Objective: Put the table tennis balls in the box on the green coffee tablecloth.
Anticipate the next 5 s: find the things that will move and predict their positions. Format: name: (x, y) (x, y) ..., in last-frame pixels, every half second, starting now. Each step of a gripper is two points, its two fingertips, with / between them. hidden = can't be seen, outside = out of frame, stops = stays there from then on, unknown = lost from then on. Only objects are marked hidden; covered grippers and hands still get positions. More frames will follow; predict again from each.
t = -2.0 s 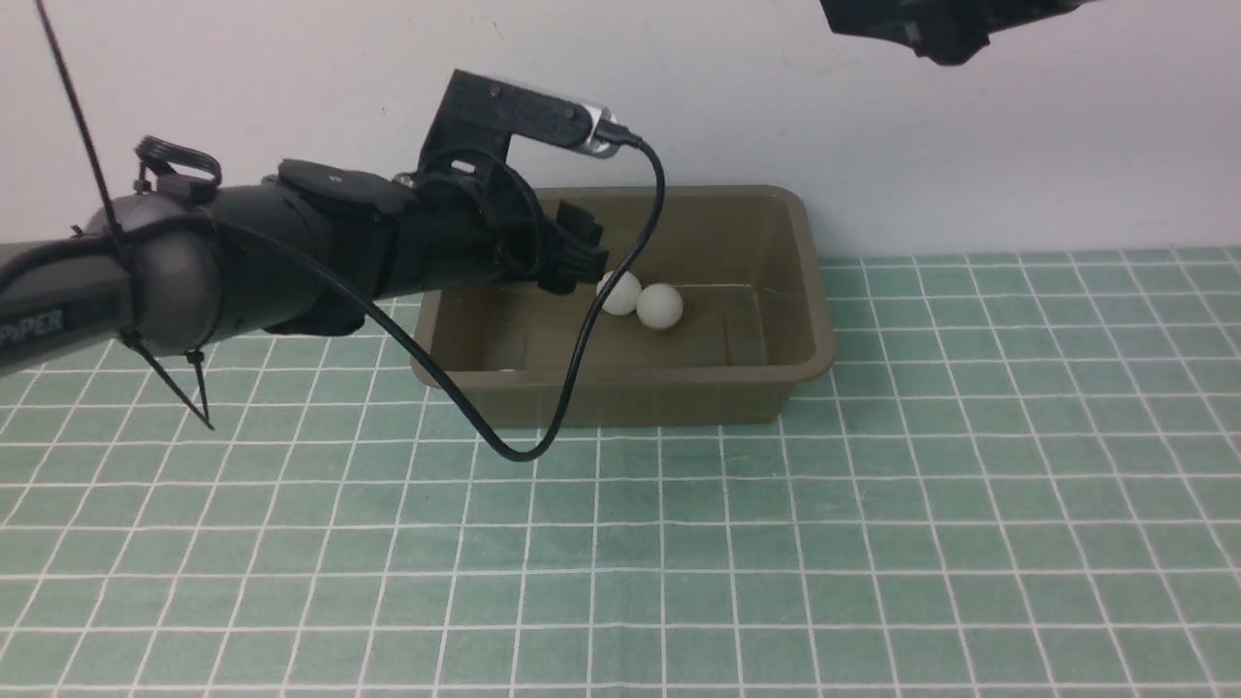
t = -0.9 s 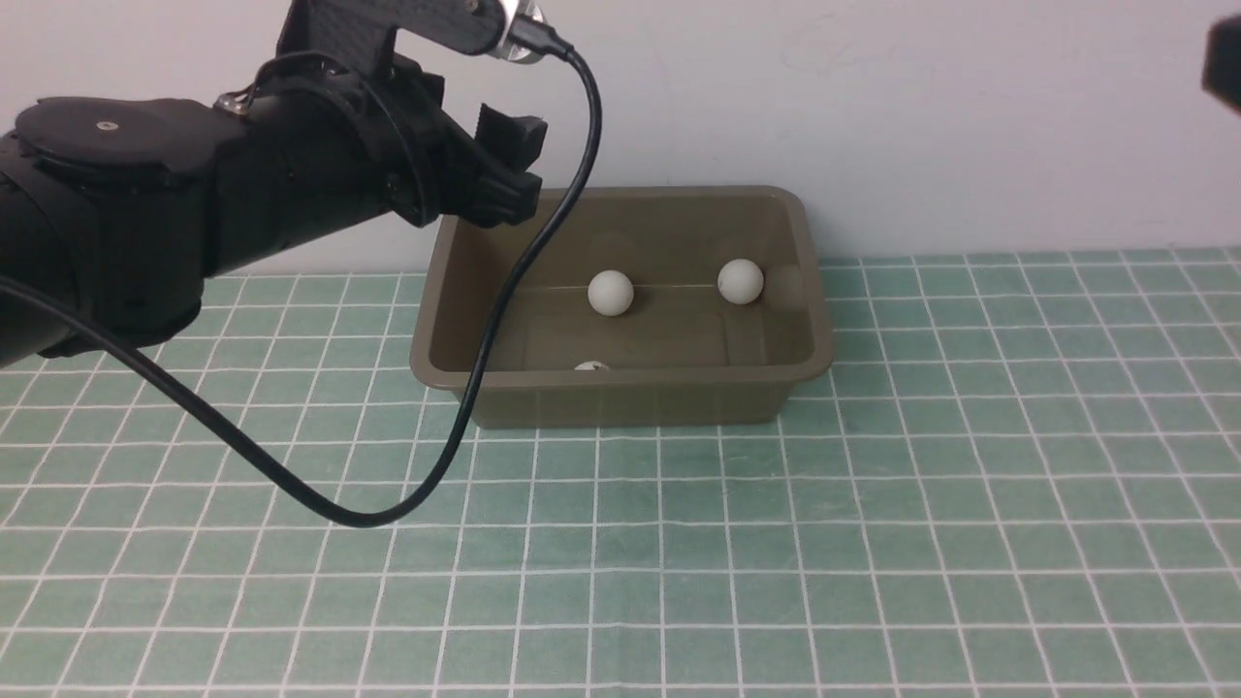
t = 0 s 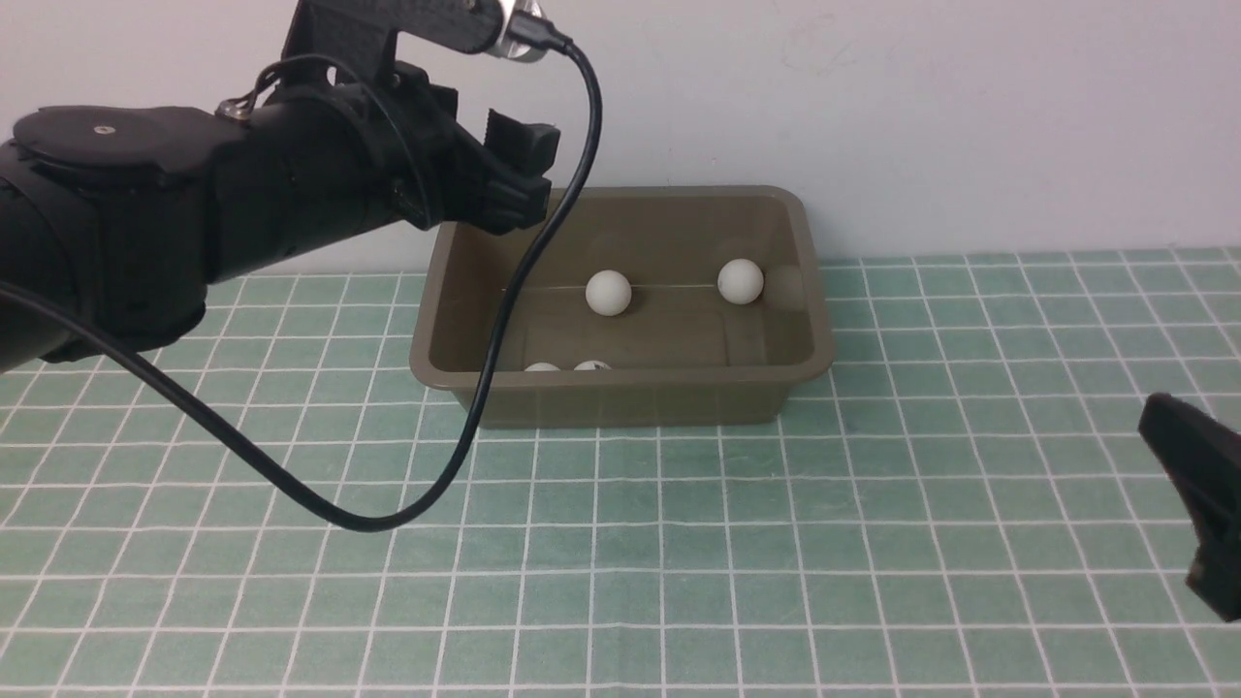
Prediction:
robot's left gripper: (473, 106)/(555, 140) (494, 115)/(574, 150) (524, 125)/(603, 156) (539, 131)/(617, 163) (547, 134)/(624, 167) (548, 132)/(626, 161) (536, 117)/(616, 129) (530, 118)/(610, 128) (540, 156)/(616, 168) (504, 70)/(586, 110) outside
robot's right gripper: (1155, 418)/outside (1130, 489)/(1215, 447) outside (1237, 645)/outside (1224, 677)/outside (1223, 677)/outside (1215, 685)/outside stops

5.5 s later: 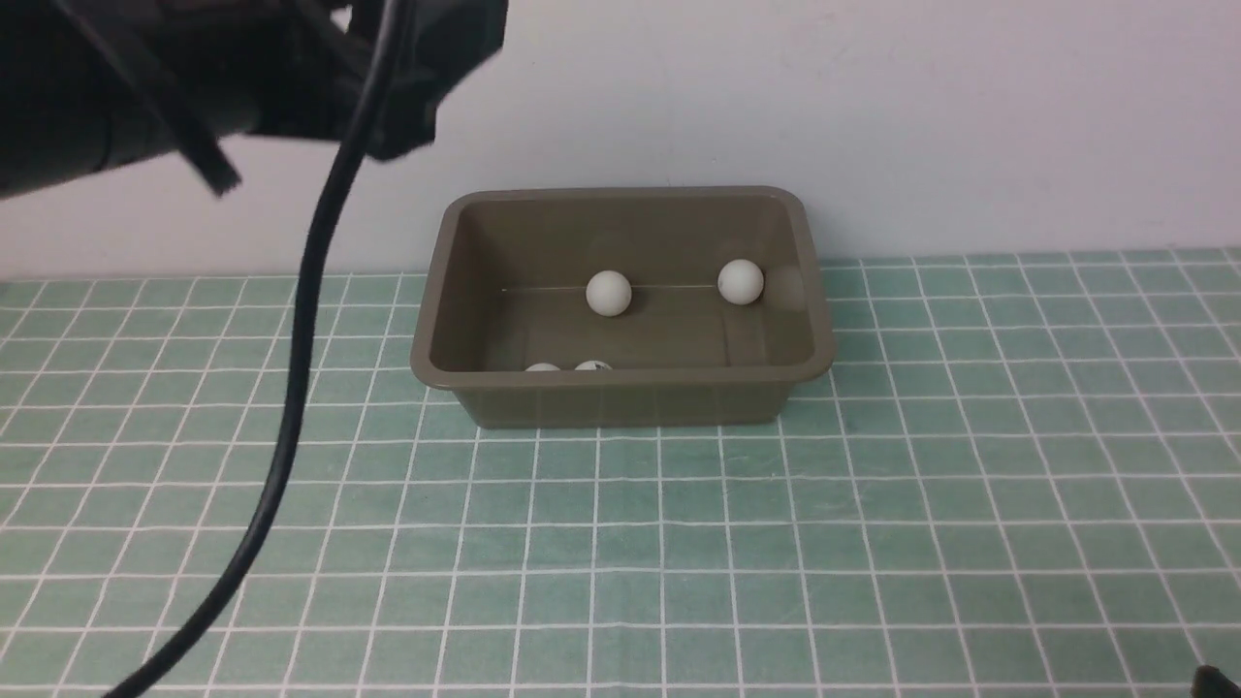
robot's left gripper: (275, 119)/(383, 170) outside/(105, 416) (20, 684)/(134, 696) outside outside stops
robot's right gripper: (1212, 686)/outside (1210, 688)/outside (1204, 693)/outside (1204, 693)/outside (1204, 693)/outside (1204, 693)/outside (1204, 693)/outside (1207, 695)/outside outside stops

